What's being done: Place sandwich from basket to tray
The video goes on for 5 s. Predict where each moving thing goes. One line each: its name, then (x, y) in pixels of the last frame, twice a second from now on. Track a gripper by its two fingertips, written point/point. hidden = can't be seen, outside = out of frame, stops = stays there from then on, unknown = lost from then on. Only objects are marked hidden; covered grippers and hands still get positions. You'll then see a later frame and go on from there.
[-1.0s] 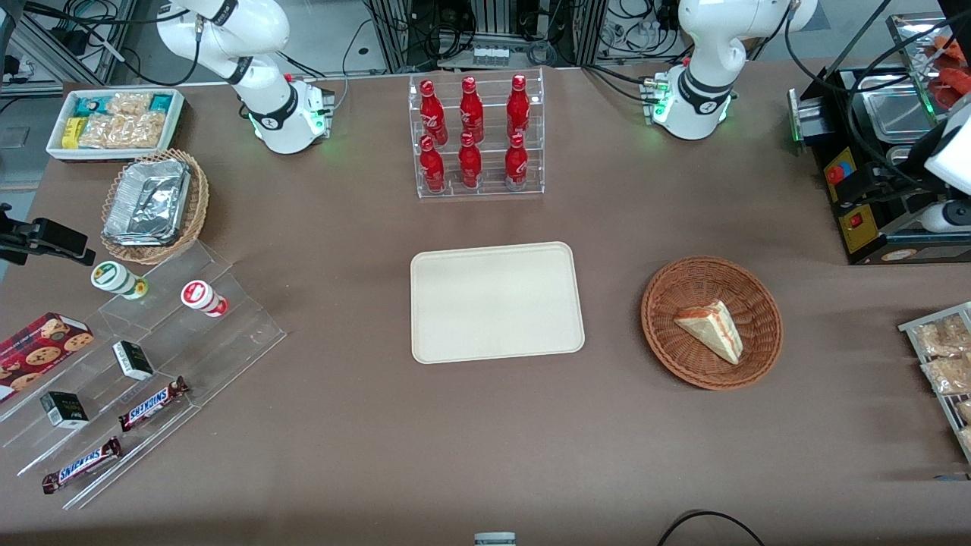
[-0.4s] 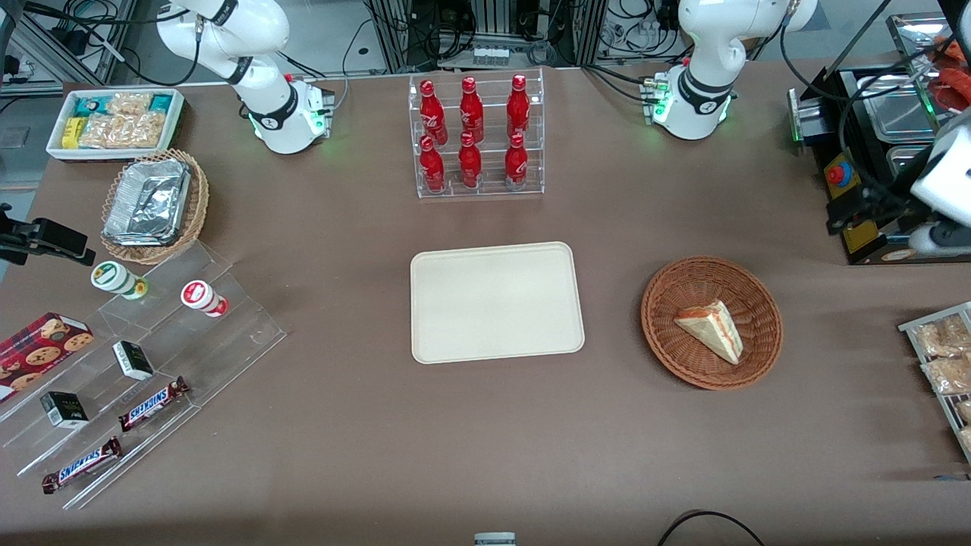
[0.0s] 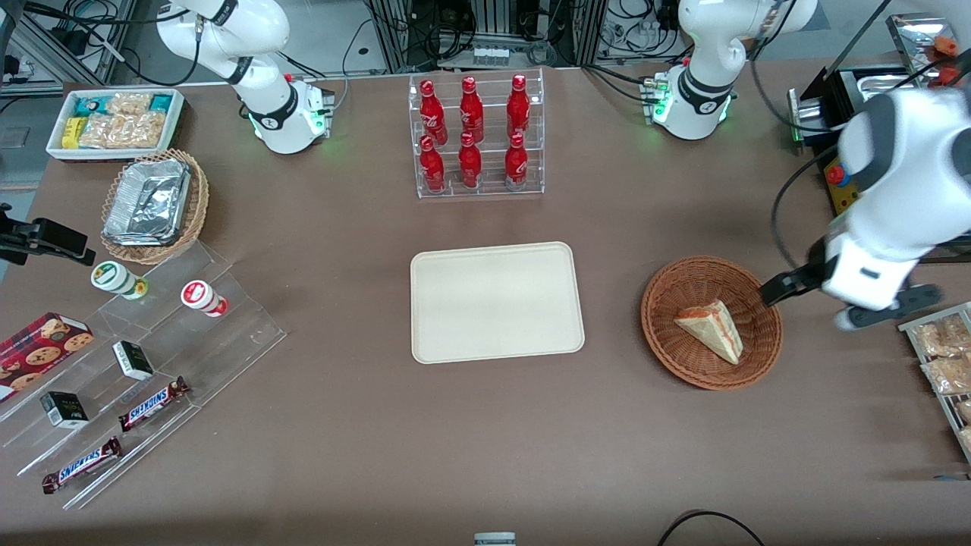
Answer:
wrapped triangular sandwich: (713, 329) (713, 329) (713, 329) (691, 327) (634, 323) (576, 318) (517, 310) (492, 304) stops
gripper: (768, 301)/(817, 285) (728, 322)/(757, 293) (706, 328)/(730, 300) (708, 328)/(720, 313) (702, 323)/(707, 318) (583, 296)/(589, 293) (500, 291)/(506, 290) (489, 286)/(495, 285) (472, 289)/(500, 286) (533, 281)/(584, 268) (672, 286)/(729, 269)

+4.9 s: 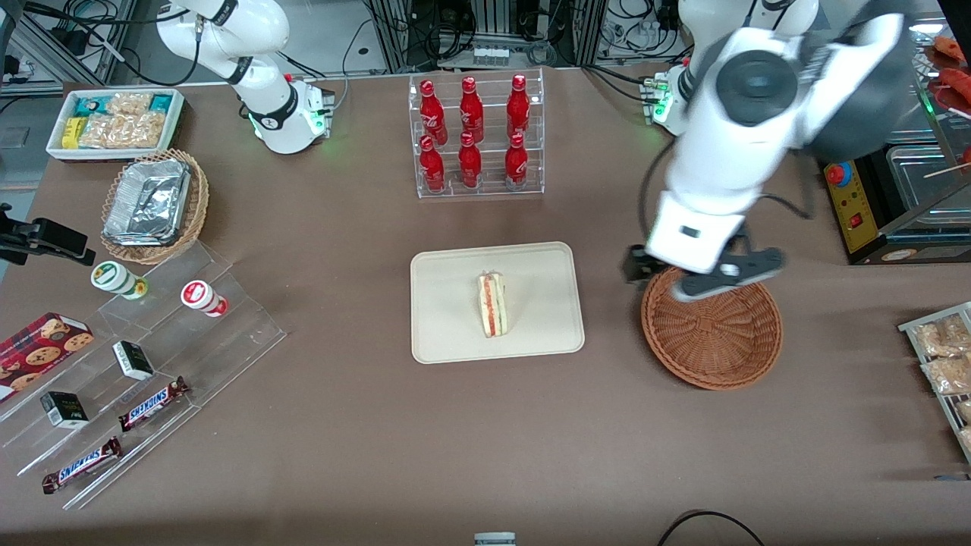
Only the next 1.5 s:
gripper: (643, 286)/(699, 268) (760, 258)/(821, 247) (819, 222)/(884, 225) (836, 227)/(904, 228)

